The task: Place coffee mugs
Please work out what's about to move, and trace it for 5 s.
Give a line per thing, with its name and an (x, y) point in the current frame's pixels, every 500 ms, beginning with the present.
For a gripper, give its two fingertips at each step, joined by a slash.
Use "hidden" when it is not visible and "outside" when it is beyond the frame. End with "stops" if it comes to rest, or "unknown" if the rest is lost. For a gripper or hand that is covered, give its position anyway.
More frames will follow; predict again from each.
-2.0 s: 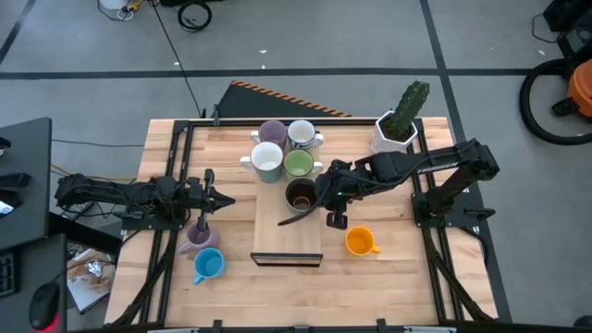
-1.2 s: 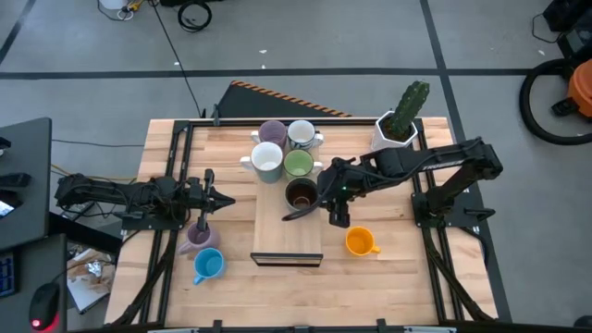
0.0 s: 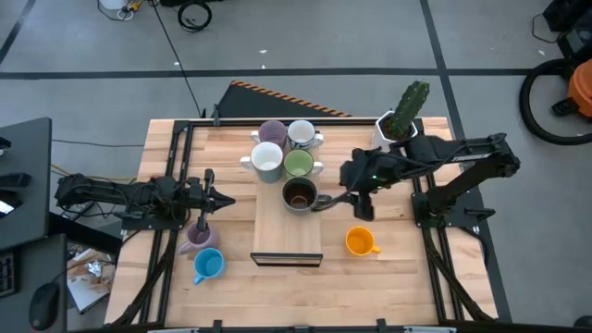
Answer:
yellow mug: (361, 242) (361, 242) (361, 242) (361, 242) (360, 242) (357, 239) (355, 234) (354, 222) (348, 218) (343, 227) (325, 231)
robot's right gripper: (340, 202)/(340, 187) (374, 222)/(376, 209) (387, 240)/(391, 228) (379, 251)/(384, 239) (375, 252)/(380, 242) (371, 251)/(373, 244) (369, 245)/(370, 242) (372, 228)/(373, 224) (366, 228)/(366, 224) (360, 238)/(361, 235) (342, 240)/(342, 236)

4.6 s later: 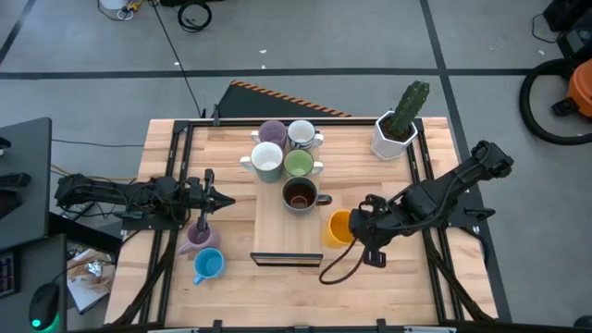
yellow mug: (341, 228) (321, 232) (315, 233) (310, 234) stops
robot's right gripper: (359, 239)/(359, 236) (339, 241)/(339, 237) (332, 242)/(332, 237) (328, 243)/(328, 239) (327, 247)/(327, 240) (329, 248)/(328, 233) (347, 225)/(347, 207) (356, 205)/(358, 189) (348, 205)/(349, 190) (354, 198)/(354, 182) (363, 172)/(363, 158)

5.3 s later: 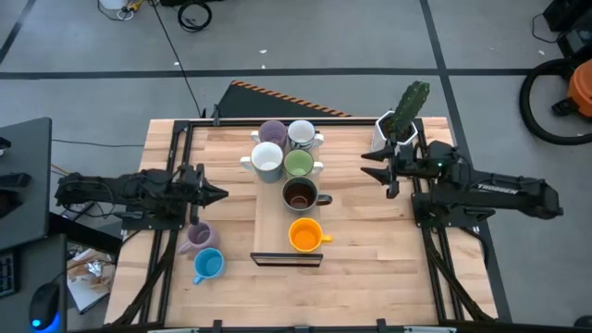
blue mug: (209, 265) (209, 265) (209, 265) (209, 265) (209, 265) (209, 265) (210, 264) (214, 259) (216, 254) (219, 247) (223, 237)
robot's left gripper: (229, 194)/(229, 195) (226, 199)/(226, 200) (219, 210)/(219, 210) (210, 243)/(210, 243) (193, 267)/(194, 268) (190, 280)/(198, 285) (195, 281)/(203, 287) (205, 275)/(207, 278) (204, 269)/(205, 272) (206, 259)/(208, 261) (208, 250)/(209, 252)
robot's right gripper: (361, 168)/(361, 156) (365, 160)/(365, 149) (374, 154)/(375, 142) (380, 137)/(383, 128) (382, 134)/(385, 126) (385, 129)/(389, 121) stops

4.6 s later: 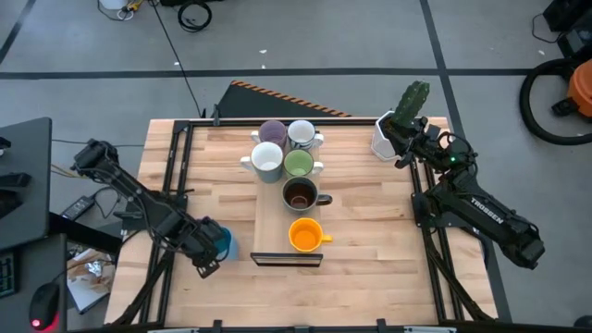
blue mug: (219, 245) (224, 235) (226, 221) (230, 202) (244, 192) (254, 193) (258, 191) (260, 191) (262, 191) stops
robot's left gripper: (206, 257)/(207, 259) (208, 249)/(209, 251) (214, 238)/(215, 240) (211, 207)/(212, 210) (231, 196)/(231, 199) (240, 191)/(240, 194) (243, 193)/(243, 196) (245, 193)/(245, 197) (248, 192)/(248, 196) (247, 188)/(246, 197) (246, 181)/(246, 190)

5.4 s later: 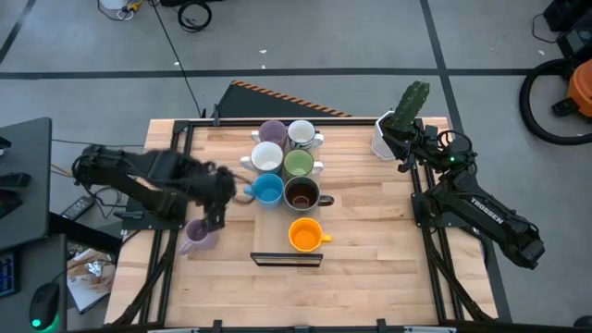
purple mug: (201, 235) (201, 235) (201, 235) (201, 235) (201, 235) (201, 235) (201, 233) (203, 229) (207, 222) (213, 216) (223, 229)
robot's left gripper: (227, 198)/(228, 208) (195, 240)/(199, 248) (182, 252)/(187, 258) (187, 249)/(189, 252) (181, 243)/(185, 246) (179, 240)/(187, 248) (186, 238)/(192, 244) (192, 238)/(193, 240) (192, 230)/(194, 233) (198, 219)/(199, 222) (205, 234)/(206, 237)
robot's right gripper: (382, 135)/(385, 127) (384, 133)/(386, 125) (393, 120)/(397, 113) stops

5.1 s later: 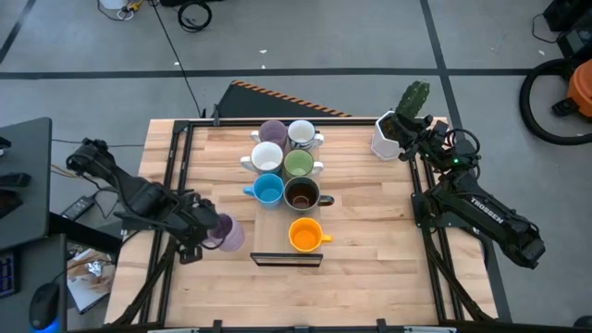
purple mug: (225, 232) (240, 228) (257, 228) (265, 230) (268, 229) stops
robot's left gripper: (207, 235)/(207, 238) (223, 228)/(223, 231) (241, 226)/(240, 229) (249, 229)/(248, 232) (252, 227)/(252, 231) (254, 225)/(253, 232) (253, 218)/(251, 233) (248, 207)/(246, 223) (236, 198)/(235, 210) (235, 194)/(235, 205) (230, 186)/(230, 196)
robot's right gripper: (392, 120)/(396, 114) (392, 120)/(396, 113) (392, 120)/(396, 113) (392, 120)/(396, 113) (392, 120)/(396, 113) (392, 120)/(396, 113) (392, 120)/(396, 113) (393, 119)/(398, 113) (394, 137)/(395, 127) (396, 132)/(401, 125) (392, 132)/(397, 128)

